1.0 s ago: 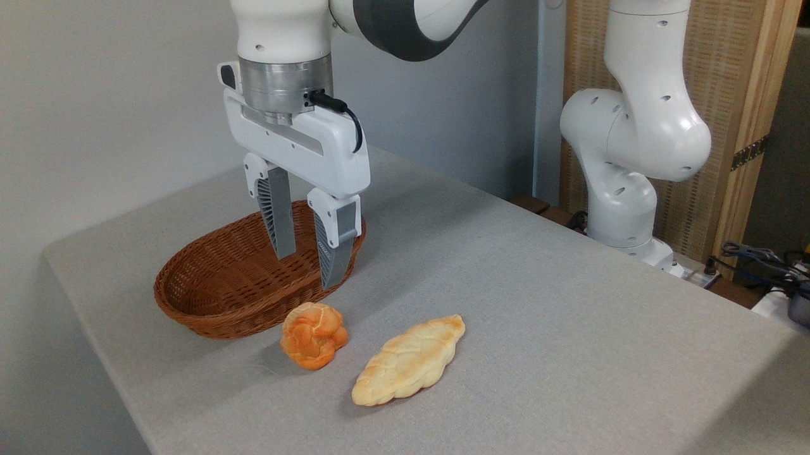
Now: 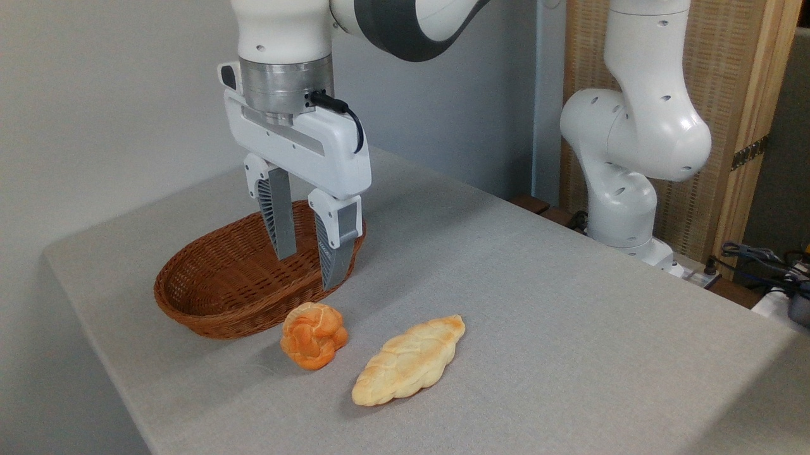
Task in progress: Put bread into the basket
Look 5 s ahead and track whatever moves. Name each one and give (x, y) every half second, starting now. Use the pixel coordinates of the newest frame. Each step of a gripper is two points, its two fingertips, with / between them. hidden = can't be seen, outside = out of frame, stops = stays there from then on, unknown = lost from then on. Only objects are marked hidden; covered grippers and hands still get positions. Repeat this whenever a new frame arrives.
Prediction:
robot gripper: (286, 255)/(328, 287) (286, 257)/(328, 289) (287, 260)/(329, 291) (287, 262)/(329, 293) (282, 259)/(323, 291) (277, 262)/(321, 296) (278, 263)/(324, 298) (277, 267)/(321, 302) (271, 270)/(316, 306) (271, 270)/(316, 306) (274, 279)/(317, 314)

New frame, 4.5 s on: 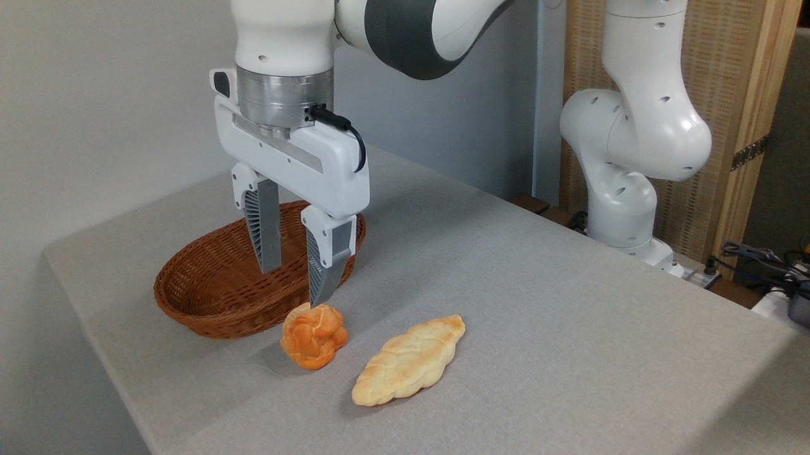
orange knotted bread roll: (314, 335) (314, 335) (314, 335) (314, 335) (314, 335) (314, 335) (312, 335) (301, 326) (256, 276) (226, 251) (223, 266)
robot gripper: (271, 270)/(316, 306) (274, 279)/(317, 314) (277, 288)/(317, 321) (281, 296)/(319, 329) (290, 306)/(328, 337) (298, 314)/(334, 343) (300, 316)/(327, 340) (290, 305)/(312, 324) (249, 255)/(270, 275) (220, 231)/(240, 251) (212, 239)/(237, 265)

